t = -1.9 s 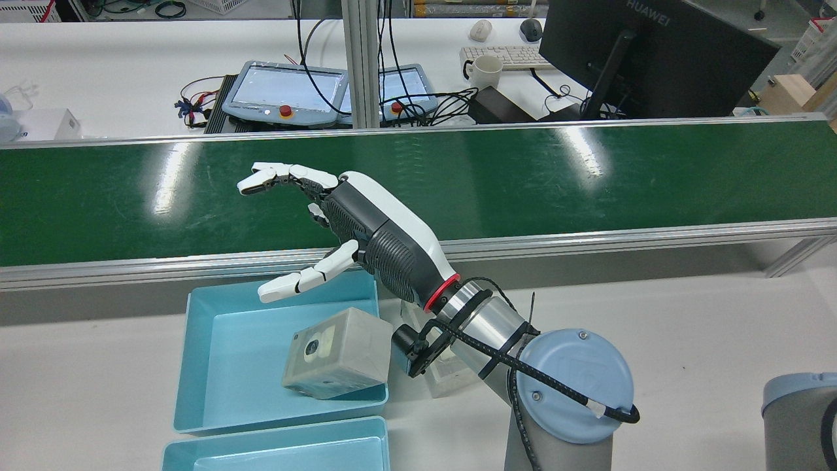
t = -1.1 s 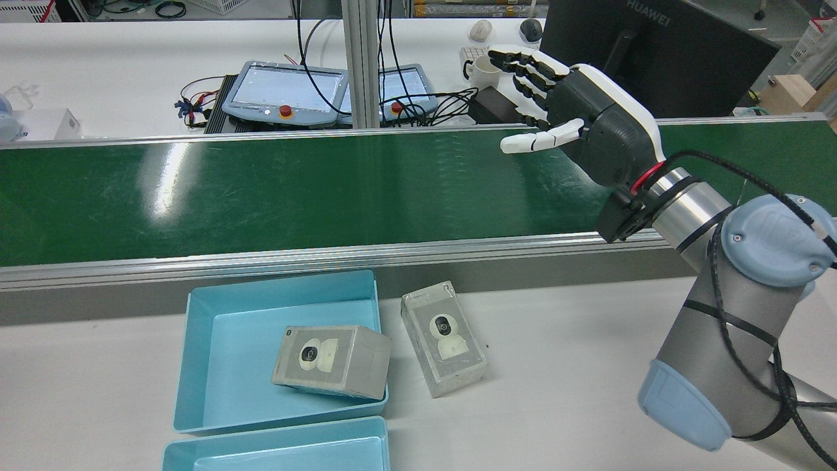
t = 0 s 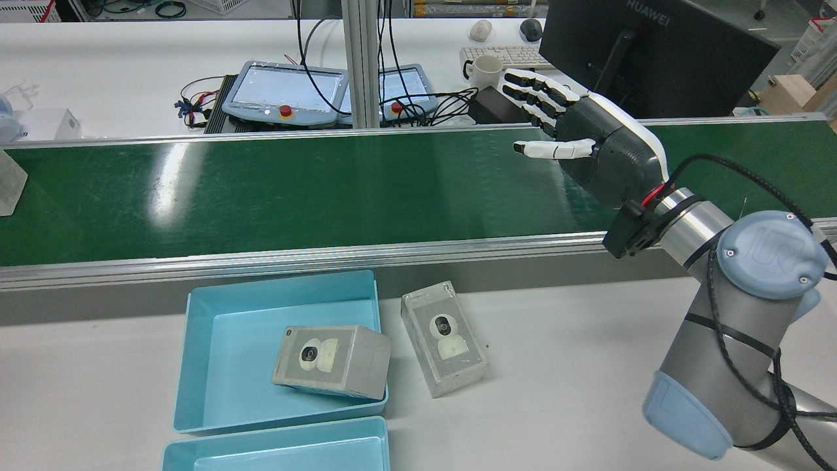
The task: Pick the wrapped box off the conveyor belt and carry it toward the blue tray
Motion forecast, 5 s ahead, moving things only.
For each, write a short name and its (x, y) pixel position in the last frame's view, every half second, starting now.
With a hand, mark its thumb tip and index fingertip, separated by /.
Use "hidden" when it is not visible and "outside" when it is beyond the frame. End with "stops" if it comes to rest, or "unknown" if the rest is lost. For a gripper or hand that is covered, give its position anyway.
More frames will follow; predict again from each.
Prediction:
wrapped white box: (3, 177) (8, 168) (19, 160) (39, 156) (56, 155) (85, 153) (111, 152) (133, 151) (151, 150) (173, 149) (206, 148)
five-fingered robot hand: (515, 147)/(505, 73) (573, 110)/(550, 38) (613, 104)/(587, 46) (587, 108)/(560, 56) (573, 107)/(549, 53) (558, 104)/(539, 52) (558, 102)/(539, 50) (558, 102)/(539, 51) (552, 99)/(536, 49) (542, 94)/(526, 47) (534, 92)/(518, 45)

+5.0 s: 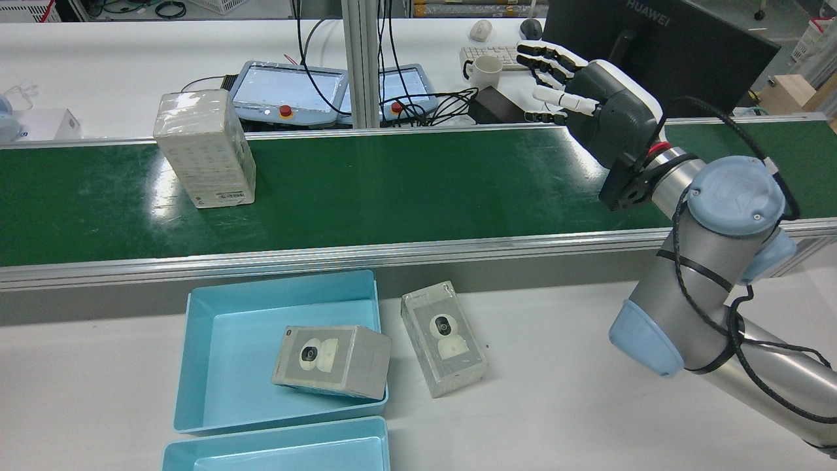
wrapped white box: (205, 148) (213, 148) (246, 147) (269, 146) (292, 144) (310, 144) (336, 142) (371, 141) (392, 141) (409, 140) (437, 139)
five-fingered robot hand: (534, 92)/(518, 46) (535, 92)/(519, 42) (535, 93)/(520, 43) (533, 94)/(519, 45) (530, 95)/(517, 44) (526, 94)/(514, 41) (513, 103)/(506, 43) (499, 83)/(501, 36) (498, 91)/(495, 41) (491, 130)/(487, 43) (482, 152)/(473, 48)

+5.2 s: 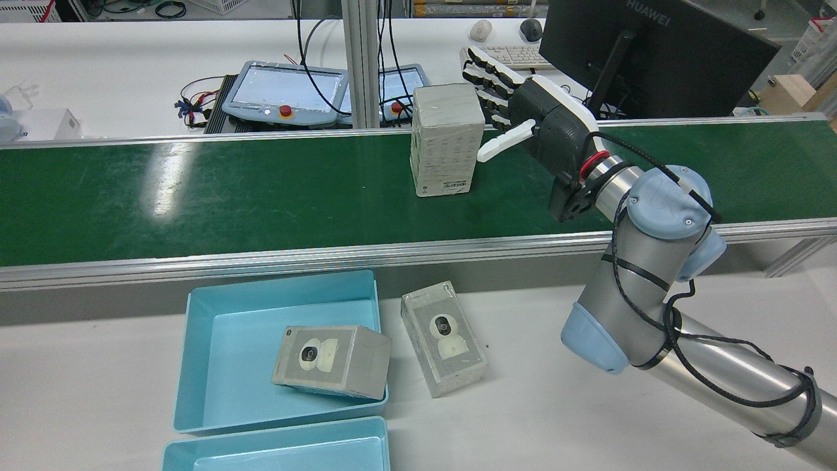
wrapped white box: (447, 139) (459, 137) (473, 136) (454, 122) (400, 140) (328, 231) (271, 302) (255, 318) (257, 300) (253, 284) (248, 296)
five-fingered robot hand: (479, 157)/(468, 50) (473, 165)/(466, 64) (474, 145)/(478, 71) (456, 120)/(467, 51) (408, 145)/(419, 63) (335, 264)/(333, 164) (277, 351)/(266, 244) (260, 364)/(243, 266) (262, 345)/(242, 249) (285, 305)/(263, 212) (354, 256)/(340, 166)

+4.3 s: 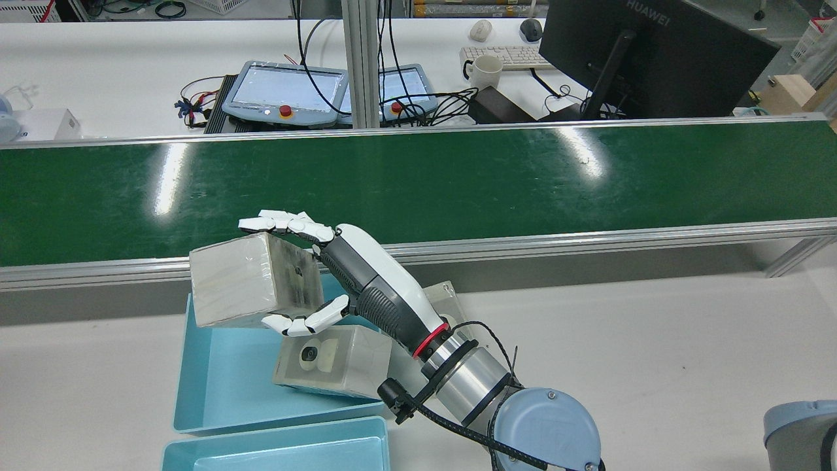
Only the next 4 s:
wrapped white box: (255, 280) (249, 292) (244, 305) (238, 318) stops
wrapped white box: hidden hidden hidden (4, 177) (10, 168) (18, 162) (34, 159) (53, 156) (69, 154)
five-fingered robot hand: (263, 321)/(239, 226) (333, 271)/(316, 181) (403, 222)/(393, 135) (473, 173)/(470, 89) (509, 120)/(487, 38) (586, 69)/(504, 25) (549, 126)/(518, 47) (518, 162)/(527, 56) (513, 149)/(527, 43)

